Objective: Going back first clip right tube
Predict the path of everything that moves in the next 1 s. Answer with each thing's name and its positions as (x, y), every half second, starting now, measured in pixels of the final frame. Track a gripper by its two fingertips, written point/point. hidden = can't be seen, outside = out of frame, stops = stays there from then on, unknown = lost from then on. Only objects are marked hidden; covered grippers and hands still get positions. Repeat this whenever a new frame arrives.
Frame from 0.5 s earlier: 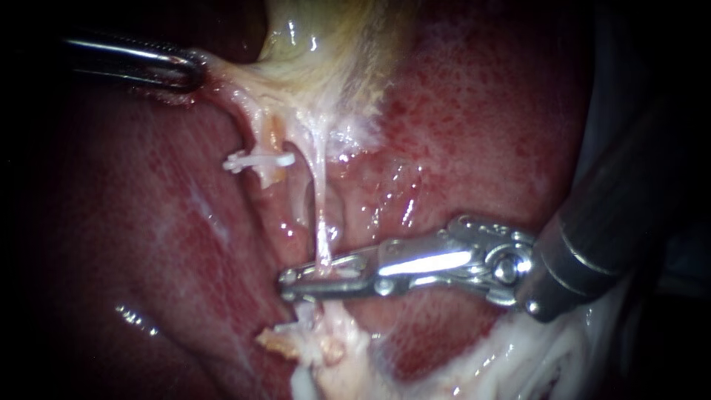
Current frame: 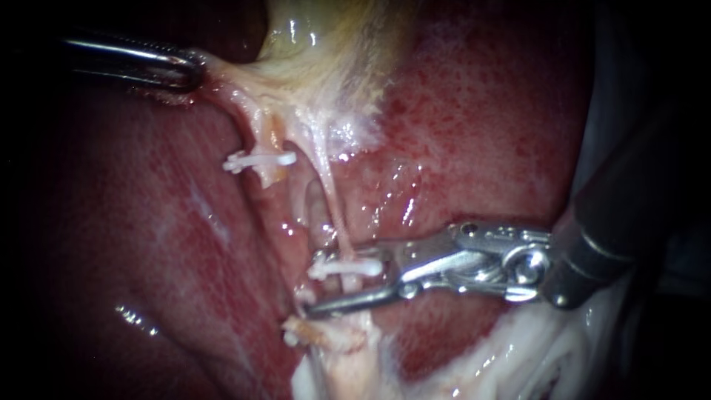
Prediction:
white surgical clip: (345, 268) (330, 267) (333, 268)
right gripper: (315, 257)/(302, 312) (394, 219)/(394, 290) (449, 183)/(451, 260)

